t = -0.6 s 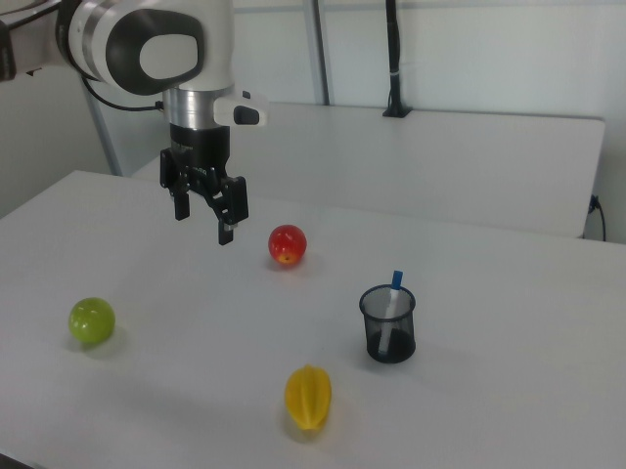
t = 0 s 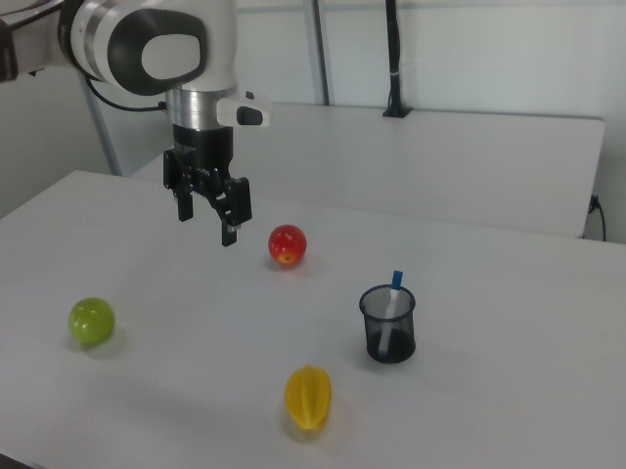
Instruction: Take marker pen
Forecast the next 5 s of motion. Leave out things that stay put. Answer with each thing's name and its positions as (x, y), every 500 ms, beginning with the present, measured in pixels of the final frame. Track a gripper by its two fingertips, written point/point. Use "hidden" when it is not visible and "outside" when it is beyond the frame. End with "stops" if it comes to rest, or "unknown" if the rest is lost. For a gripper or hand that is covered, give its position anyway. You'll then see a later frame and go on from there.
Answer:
blue and white marker pen: (390, 313) (390, 313) (390, 313) (390, 313) (390, 313) (390, 313) (390, 313) (390, 313) (395, 312) (377, 297) (357, 279)
gripper: (222, 245)/(181, 223) (245, 243)/(205, 219) (309, 242)/(268, 216) (386, 252)/(346, 227) (410, 268)/(371, 245) (412, 264)/(376, 244) (417, 279)/(385, 263) (404, 280)/(390, 274) (404, 279)/(397, 276) (419, 247)/(412, 244) (403, 224)/(396, 220)

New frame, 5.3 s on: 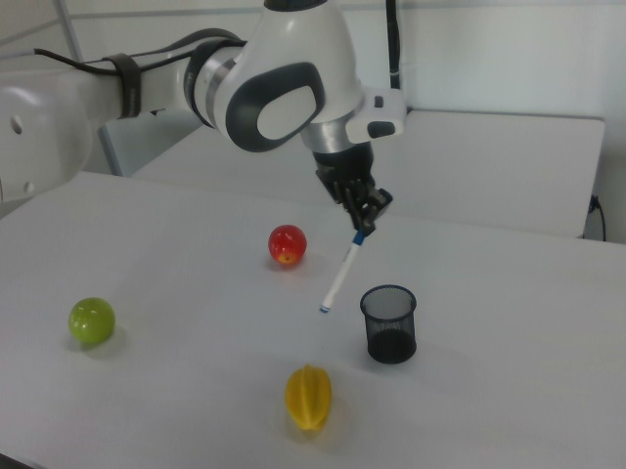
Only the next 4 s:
blue and white marker pen: (344, 269) (245, 277) (196, 297) (185, 315) (189, 330) (193, 344) (207, 352) (224, 358) (234, 362)
gripper: (365, 232)/(358, 228) (263, 245)/(256, 241) (205, 267)/(198, 264) (201, 296)/(194, 293) (201, 309)/(193, 307) (207, 321)/(199, 318) (218, 325)/(196, 318) (231, 289)/(192, 277) (230, 251)/(188, 234)

